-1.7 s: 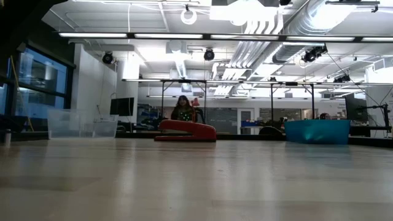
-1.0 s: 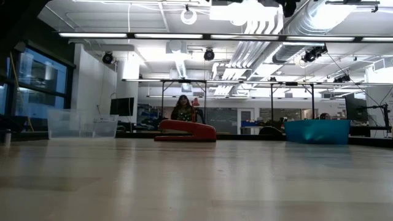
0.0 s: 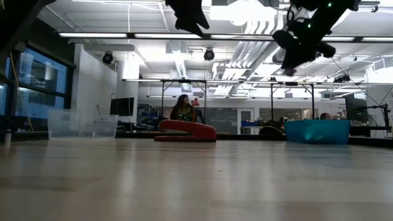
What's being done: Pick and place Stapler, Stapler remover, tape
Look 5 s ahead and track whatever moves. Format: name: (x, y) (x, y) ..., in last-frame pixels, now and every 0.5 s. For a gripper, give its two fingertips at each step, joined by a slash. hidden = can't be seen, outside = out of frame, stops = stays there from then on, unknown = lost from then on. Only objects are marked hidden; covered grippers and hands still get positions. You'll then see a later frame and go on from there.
robot's left gripper: (203, 35)/(208, 27) (198, 50)/(201, 43) (193, 65)/(195, 58) (193, 72)/(194, 65) (194, 71)/(195, 64) (194, 86)/(195, 81) (181, 112)/(183, 110) (185, 117)/(183, 120) (183, 123)/(180, 123) (177, 136)/(175, 135) (178, 139)/(176, 140)
robot's right gripper: (282, 66)/(286, 67) (296, 95)/(301, 94) (302, 113)/(307, 113) (308, 118)/(316, 116) (306, 118)/(319, 116) (293, 106)/(306, 106) (282, 98)/(293, 100) (277, 96)/(286, 99) (275, 94)/(284, 98) (273, 93)/(281, 97) (271, 91)/(278, 96)

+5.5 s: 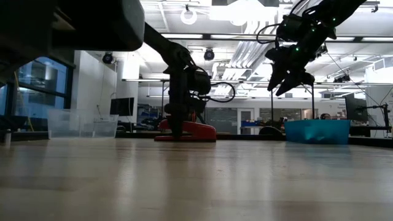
red stapler: (187, 131) (187, 131) (187, 131) (187, 131) (185, 126) (180, 120) (168, 101) (153, 85) (129, 84) (106, 88) (94, 96)
robot's left gripper: (179, 139)/(177, 140) (175, 144)/(173, 144) (175, 148)/(173, 148) (174, 147)/(173, 146) (177, 135)/(177, 131) (170, 128)/(172, 124) (164, 105)/(170, 103) (145, 89)/(152, 88) (123, 84)/(131, 84) (95, 92)/(107, 92) (89, 103)/(101, 102)
robot's right gripper: (268, 90)/(276, 94) (269, 90)/(276, 94) (268, 90)/(276, 94) (268, 90)/(275, 94) (267, 89)/(274, 93) (265, 88)/(273, 92) (265, 87)/(272, 92) (264, 86)/(271, 91) (263, 85)/(269, 90) (261, 83)/(267, 88) (260, 83)/(267, 88)

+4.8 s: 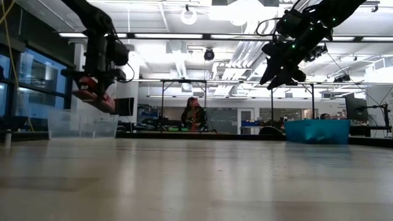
red stapler: (94, 96) (94, 96) (93, 100) (91, 103) (91, 106) (91, 107) (91, 112) (90, 115) (88, 119) stops
robot's left gripper: (86, 101)/(98, 101) (88, 102)/(100, 102) (85, 104)/(99, 105) (83, 109)/(97, 111) (83, 112)/(96, 115) (83, 112)/(96, 114) (83, 117)/(97, 119) (83, 117)/(96, 119) (80, 116)/(99, 119) (82, 111)/(101, 114) (105, 85)/(121, 85)

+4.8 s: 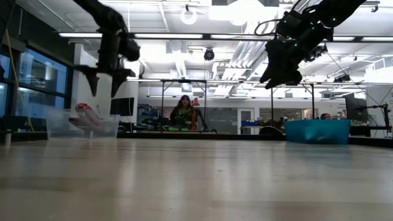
robot's left gripper: (94, 97)/(111, 99) (123, 63)/(139, 61) (131, 39)/(146, 34) (137, 24)/(149, 14) (128, 43)/(131, 23) (111, 62)/(110, 42) (107, 73)/(105, 52) (107, 74)/(104, 52) (106, 70)/(98, 51) stops
robot's right gripper: (260, 81)/(265, 87) (260, 79)/(264, 86) (260, 77)/(263, 83) (278, 37)/(279, 45) (297, 13)/(294, 26) (303, 21)/(298, 36) (300, 35)/(295, 49) (298, 59)/(295, 71) (301, 66)/(297, 78) stops

